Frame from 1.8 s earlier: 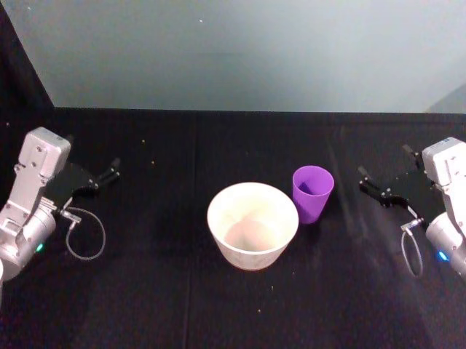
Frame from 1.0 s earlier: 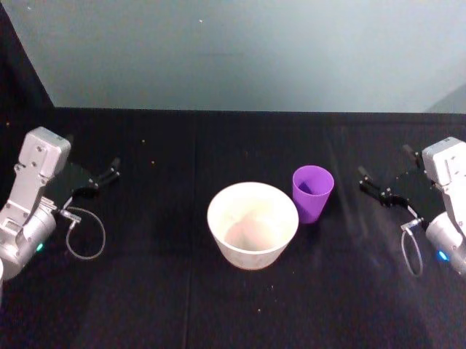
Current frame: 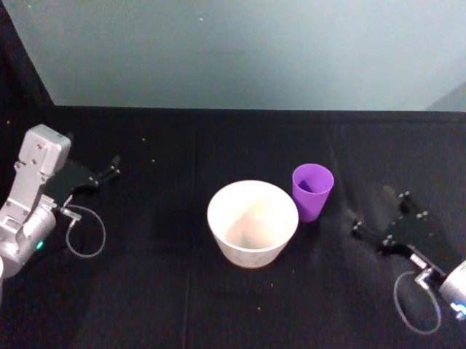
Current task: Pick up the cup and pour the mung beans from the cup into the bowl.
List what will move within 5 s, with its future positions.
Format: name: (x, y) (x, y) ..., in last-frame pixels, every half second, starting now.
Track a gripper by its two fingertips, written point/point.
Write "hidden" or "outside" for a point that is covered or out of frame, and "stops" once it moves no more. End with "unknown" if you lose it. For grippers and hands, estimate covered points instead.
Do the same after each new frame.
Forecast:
purple cup: (312, 193) (312, 193) (312, 193) (312, 193) (312, 193) (318, 184) (336, 165) (378, 133) stops
right gripper: (349, 212)/(386, 188) (309, 212)/(343, 187) (299, 202)/(333, 180) (293, 195)/(327, 175) (293, 193)/(325, 175) (299, 184)/(331, 166) (315, 165)/(350, 146) (355, 132)/(395, 112) stops

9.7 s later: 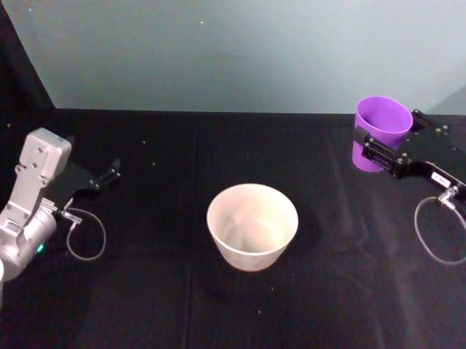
purple cup: (380, 132) (381, 131) (382, 130) (378, 132) (350, 146) (323, 161) (307, 169) (303, 177) (305, 173) (301, 174) (298, 171)
green mung beans: hidden hidden hidden hidden hidden (323, 173) (316, 173) (303, 182) (298, 183) (287, 192) (267, 213)
right gripper: (355, 131)/(396, 111) (356, 130)/(397, 109) (357, 128)/(398, 108) (354, 132)/(393, 110) (330, 153)/(363, 124) (307, 175)/(334, 138) (296, 183)/(309, 148) (293, 193)/(293, 157) (296, 191)/(289, 157) (297, 190)/(282, 162) (296, 187)/(278, 160)

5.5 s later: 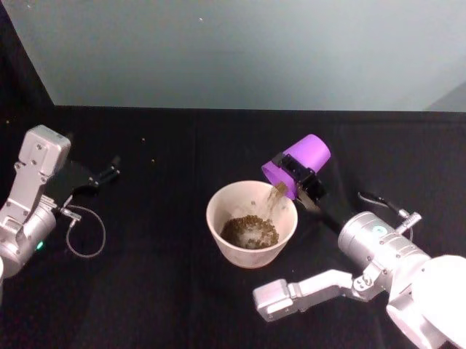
purple cup: (296, 166) (308, 162) (320, 157) (337, 160) (350, 174) (348, 193) (339, 201) (336, 204) stops
right gripper: (295, 181)/(274, 159) (302, 179)/(290, 150) (310, 177)/(307, 142) (320, 176)/(338, 140) (329, 181)/(364, 153) (327, 195)/(362, 175) (319, 202)/(353, 182) (319, 200)/(354, 179) (323, 189)/(362, 168) (327, 179)/(370, 156) (357, 168)/(404, 147)

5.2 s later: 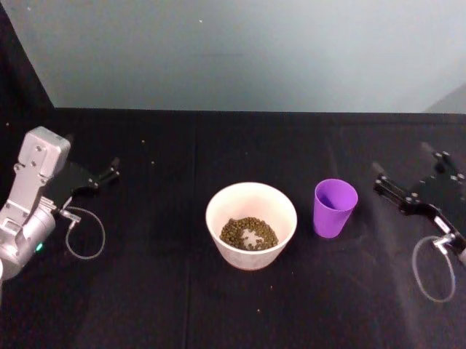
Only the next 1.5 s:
right gripper: (375, 164)/(424, 144) (413, 174)/(465, 159) stops

